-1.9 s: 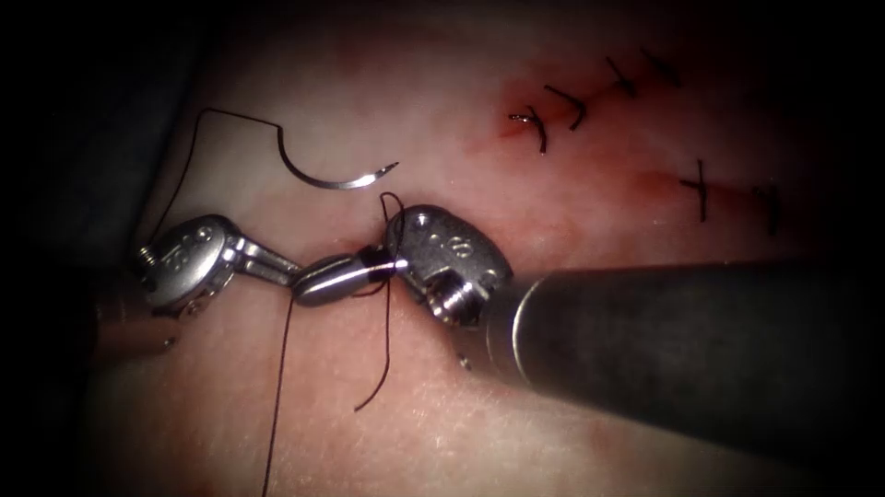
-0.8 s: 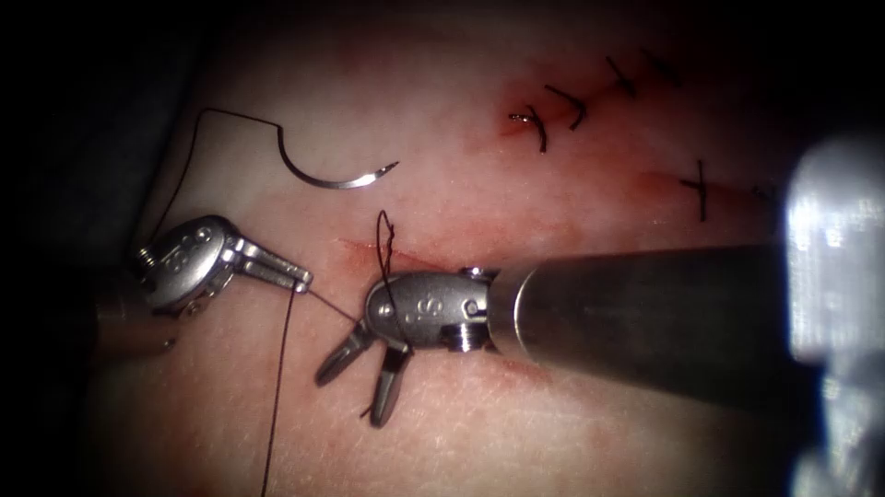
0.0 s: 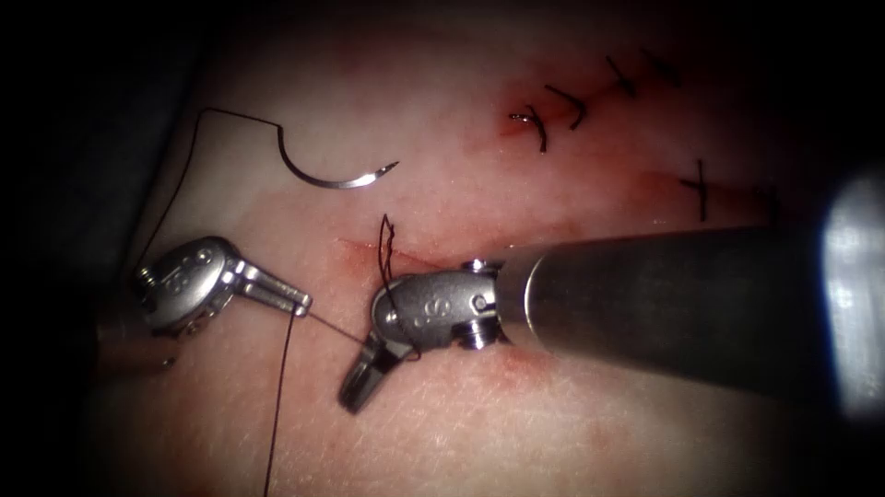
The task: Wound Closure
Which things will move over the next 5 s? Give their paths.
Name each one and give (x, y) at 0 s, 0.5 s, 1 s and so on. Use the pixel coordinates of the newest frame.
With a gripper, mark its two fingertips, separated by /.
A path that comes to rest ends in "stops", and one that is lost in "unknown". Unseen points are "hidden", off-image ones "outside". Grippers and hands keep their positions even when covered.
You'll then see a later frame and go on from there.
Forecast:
long black suture thread: (277, 304) (254, 315) (257, 315) (259, 315) (263, 315) (262, 315) (252, 304) (261, 306) (259, 309) (252, 310) (244, 307)
short black suture tail: (402, 345) (415, 283) (418, 250) (421, 217) (426, 189) (428, 184) (423, 165) (420, 161) (422, 160) (434, 158) (436, 159)
left gripper: (310, 300)/(304, 313) (275, 420)/(268, 432) outside outside outside outside outside (364, 429)/(353, 447) (330, 452)/(317, 473) (270, 457)/(256, 477) (221, 357)/(208, 373)
right gripper: (342, 402)/(354, 411) (364, 319)/(376, 329) (383, 264)/(394, 274) (402, 210)/(412, 219) (407, 170)/(416, 180) (401, 162)/(415, 183) (386, 116)/(414, 185) (441, 93)/(453, 171) (336, 206)/(343, 262) (246, 305)/(254, 324) (232, 382)/(243, 394)

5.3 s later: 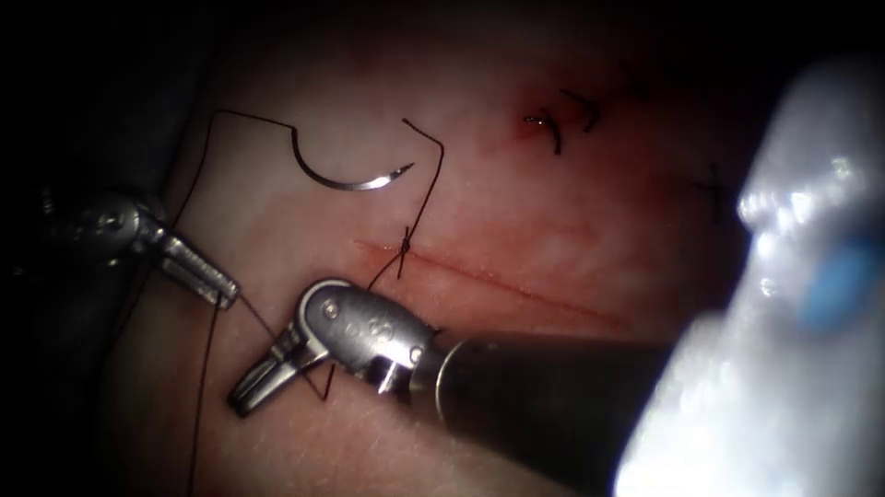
long black suture thread: (249, 304) (256, 284) (275, 286) (287, 289) (299, 287) (309, 280) (318, 272) (319, 269) (313, 260) (295, 240) (284, 219)
short black suture tail: (433, 160) (420, 156) (420, 156) (420, 156) (420, 156) (420, 156) (420, 156) (425, 157) (423, 173) (410, 229) (398, 271)
left gripper: (238, 290)/(227, 305) (252, 261)/(242, 275) (314, 274)/(305, 288) (349, 283)/(340, 297) (372, 277)/(364, 290) (395, 261)/(388, 274) (416, 242)/(409, 256) (417, 236)/(411, 248) (386, 186)/(380, 198) (360, 91)/(354, 102) outside
right gripper: (230, 402)/(241, 414) (236, 271)/(241, 284) (272, 232)/(270, 243) (314, 204)/(308, 237) (376, 183)/(361, 231) (416, 159)/(394, 204) (436, 134)/(411, 173) (418, 139)/(405, 160) (397, 164)/(392, 174) (388, 217)/(382, 228) (378, 269)/(373, 282)

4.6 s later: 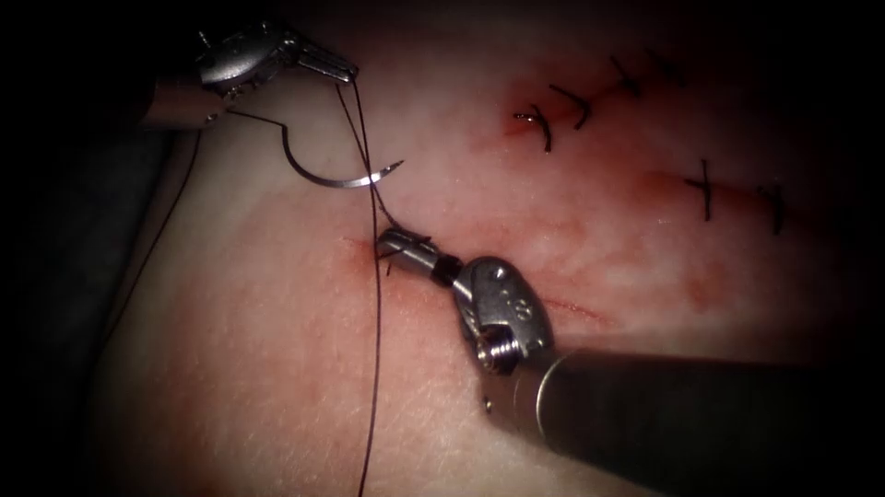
long black suture thread: (290, 235) (282, 215) (274, 211) (274, 213) (274, 215) (263, 223) (249, 233) (235, 240) (220, 240) stops
short black suture tail: (407, 244) (396, 277) (391, 286) (390, 301) (389, 316) stops
left gripper: (357, 70)/(351, 81) outside outside outside (328, 11)/(324, 25) (296, 51)/(293, 65) (257, 100)/(255, 115) (220, 135)/(219, 151) (191, 116)/(196, 133) (187, 112)/(194, 131) (200, 120)/(206, 140)
right gripper: (386, 232)/(380, 243) (376, 279)/(371, 291) (372, 283)/(366, 295) (374, 296)/(359, 332) (377, 309)/(351, 369) (396, 287)/(371, 346) (420, 256)/(398, 307) (432, 226)/(412, 274) (403, 205)/(379, 263) (377, 192)/(351, 255) (353, 186)/(329, 250)

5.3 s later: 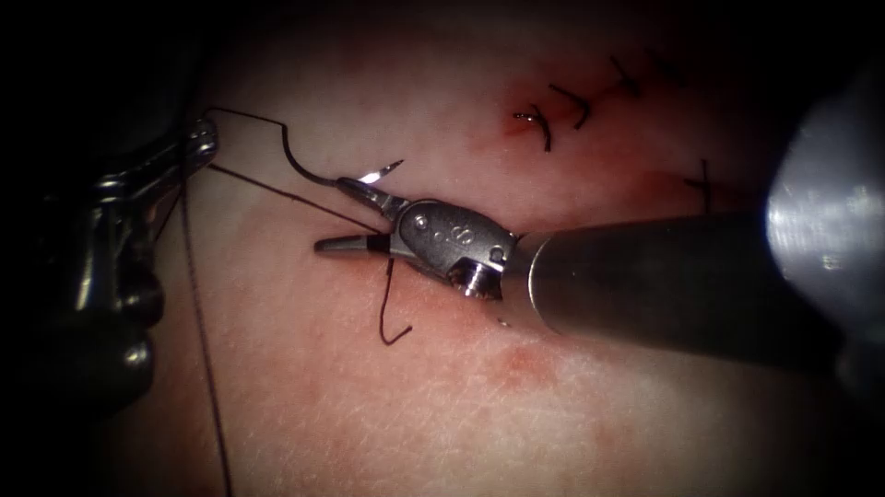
long black suture thread: (219, 243) (220, 247) (218, 252) (221, 286) (214, 306) (207, 306) (220, 312) (238, 319) (246, 324) (249, 327) (254, 331)
left gripper: (207, 124)/(213, 145) (217, 138)/(222, 162) (216, 156)/(220, 180) (216, 240)/(221, 266) (330, 410)/(329, 425) (420, 443)/(390, 495) (411, 374)/(369, 482) (366, 339)/(352, 448) (337, 309)/(310, 443) (326, 329)/(288, 448) (274, 342)/(236, 434)
right gripper: (339, 182)/(315, 247) (330, 185)/(309, 243) (318, 192)/(309, 221) (404, 188)/(394, 234) (558, 171)/(542, 238) (614, 166)/(596, 230) (604, 170)/(584, 234) (596, 171)/(576, 236) (589, 175)/(569, 239) (584, 181)/(564, 244) (578, 185)/(559, 249)

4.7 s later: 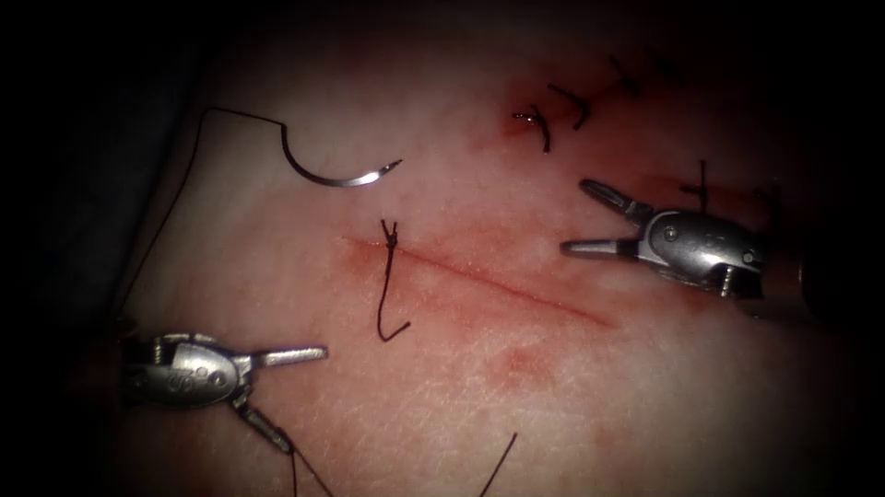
short black suture tail: (387, 318) (375, 318) (382, 317) (386, 316) (386, 316) (386, 316) (377, 309) (372, 300) (378, 298) (384, 303) (387, 307)
left gripper: (328, 352)/(290, 450) (238, 335)/(199, 422) (304, 298)/(288, 396) (373, 285)/(373, 381) (419, 303)/(421, 374) (421, 314)/(423, 351) (411, 311)/(412, 329) (399, 299)/(399, 312) (403, 295)/(403, 307) (410, 303)/(410, 316) (417, 314)/(417, 328)
right gripper: (581, 184)/(561, 247) (577, 186)/(557, 250) (566, 203)/(547, 270) (557, 214)/(538, 283) (552, 216)/(533, 285) (550, 218)/(531, 288) (517, 224)/(498, 296) (445, 226)/(429, 300) (382, 223)/(372, 294) (347, 219)/(341, 289) (330, 218)/(325, 289)

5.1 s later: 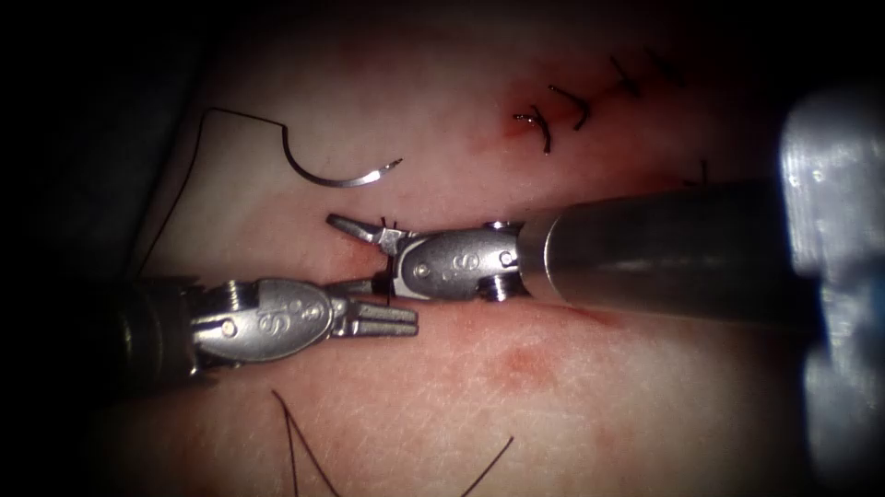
curved suture needle: (330, 171) (330, 171) (330, 171) (330, 173) (328, 178) (330, 174) (331, 173) (331, 173) (332, 173) (343, 168) (353, 163)
short black suture tail: (387, 308) (367, 310) (288, 294) (253, 227) (243, 232) (202, 268) stops
left gripper: (418, 316)/(418, 330) (399, 324)/(399, 337) (315, 309)/(315, 321) (275, 228)/(276, 246) (263, 253)/(267, 300) (241, 282)/(245, 345) (270, 189)/(283, 271) (326, 177)/(334, 240) (382, 164)/(386, 208) (390, 185)/(389, 199) (401, 191)/(398, 207)
right gripper: (328, 218)/(322, 289) (332, 237)/(328, 262) (414, 244)/(402, 319) (512, 260)/(501, 335) (520, 256)/(506, 330) (519, 260)/(502, 334) (514, 271)/(498, 345) (516, 271)/(499, 345) (519, 272)/(501, 345) (519, 273)/(501, 347) (532, 269)/(512, 334)

